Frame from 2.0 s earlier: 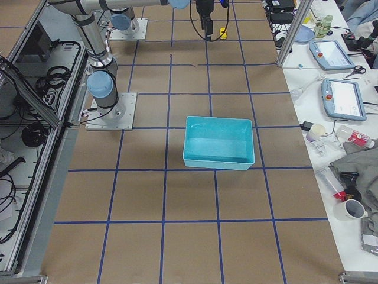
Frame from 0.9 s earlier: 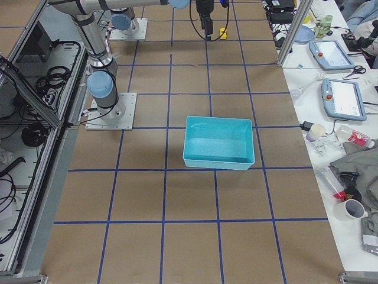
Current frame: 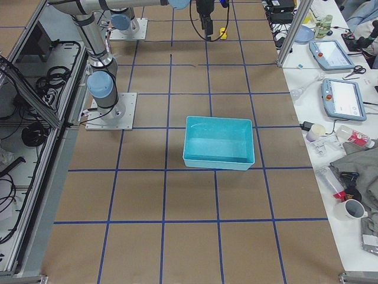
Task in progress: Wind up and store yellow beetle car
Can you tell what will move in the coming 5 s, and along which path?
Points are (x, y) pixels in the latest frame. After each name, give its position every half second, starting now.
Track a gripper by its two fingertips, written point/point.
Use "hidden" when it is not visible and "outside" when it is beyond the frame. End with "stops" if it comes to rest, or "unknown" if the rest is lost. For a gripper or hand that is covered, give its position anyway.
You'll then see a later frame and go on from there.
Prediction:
robot's left gripper: outside outside outside outside outside/(216, 0) (210, 6)/(221, 9) (216, 17)/(228, 18) (218, 26)/(230, 27) (218, 31)/(230, 32) (218, 33)/(228, 34) (221, 33)/(227, 34)

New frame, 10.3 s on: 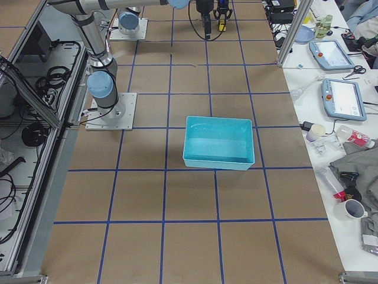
yellow beetle toy car: (222, 26) (224, 37) (228, 53) (234, 78) (240, 104) (244, 118) stops
robot's left gripper: (220, 26)/(225, 26) (217, 22)/(228, 21) (217, 8)/(229, 10) outside outside outside outside outside stops
robot's right gripper: (205, 28)/(208, 39) (205, 28)/(208, 39) (205, 28)/(208, 39) (205, 28)/(208, 40) (206, 28)/(208, 40) (206, 33)/(211, 44) (213, 52)/(224, 61) (227, 83)/(242, 90) (234, 107)/(250, 108) (237, 115)/(253, 114) (237, 118)/(250, 118)

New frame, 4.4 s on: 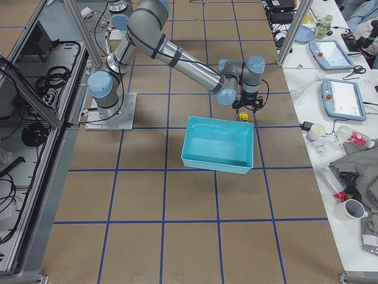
yellow beetle toy car: (244, 118) (244, 118) (244, 118) (242, 112) (237, 114) (227, 138) (223, 144) (219, 147) (216, 150) stops
robot's right gripper: (237, 114)/(253, 114) (237, 118)/(251, 118) (241, 118)/(248, 118) (239, 105)/(247, 104) (234, 110)/(242, 110) (224, 134)/(232, 135) (213, 148)/(222, 148) (213, 146)/(223, 146) (213, 124)/(232, 127) (204, 89)/(222, 97) (205, 61)/(216, 73)

